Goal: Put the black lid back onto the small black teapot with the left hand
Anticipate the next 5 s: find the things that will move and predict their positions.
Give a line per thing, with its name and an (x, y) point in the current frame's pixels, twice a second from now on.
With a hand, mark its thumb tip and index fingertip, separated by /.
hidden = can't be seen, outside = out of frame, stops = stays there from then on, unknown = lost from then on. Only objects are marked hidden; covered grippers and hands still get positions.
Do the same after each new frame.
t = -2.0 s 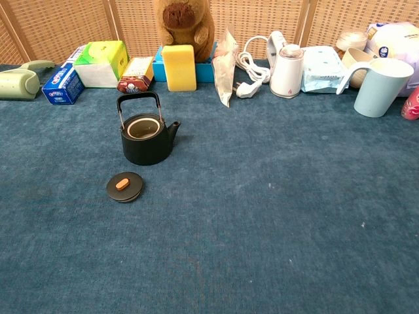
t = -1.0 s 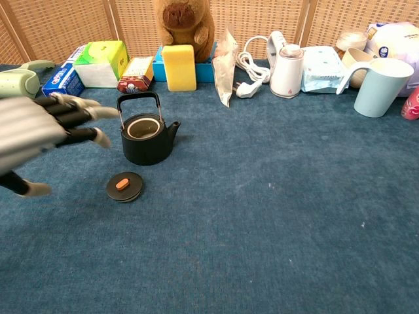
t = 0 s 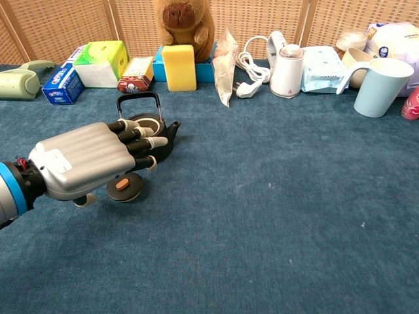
black teapot lid with orange knob: (125, 187) (125, 187) (123, 188) (120, 187) (121, 178) (126, 156) (129, 125) (134, 110) (136, 109) (134, 107) (134, 111)
silver five-fingered robot hand: (94, 198)/(152, 169) (97, 203)/(150, 175) (100, 203)/(144, 182) (102, 199)/(140, 183) (102, 189)/(141, 176) (103, 168)/(147, 155) (107, 138)/(149, 123) (114, 121)/(153, 108) (116, 120)/(154, 106) (114, 119)/(151, 105) (113, 123)/(152, 109)

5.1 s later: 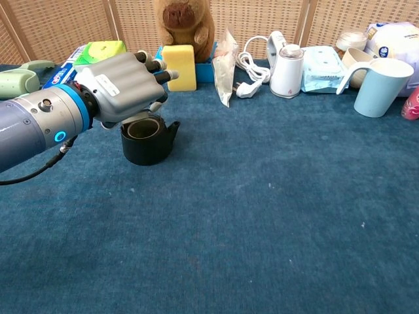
black teapot lid with orange knob: (134, 112) (136, 116) (141, 123) stops
silver five-fingered robot hand: (113, 124)/(152, 110) (111, 125)/(151, 108) (108, 126)/(152, 102) (108, 118)/(161, 86) (114, 111)/(176, 68) (121, 116)/(182, 70) (123, 118)/(182, 73) (122, 120)/(179, 75) (125, 120)/(184, 75) (120, 103)/(182, 50) outside

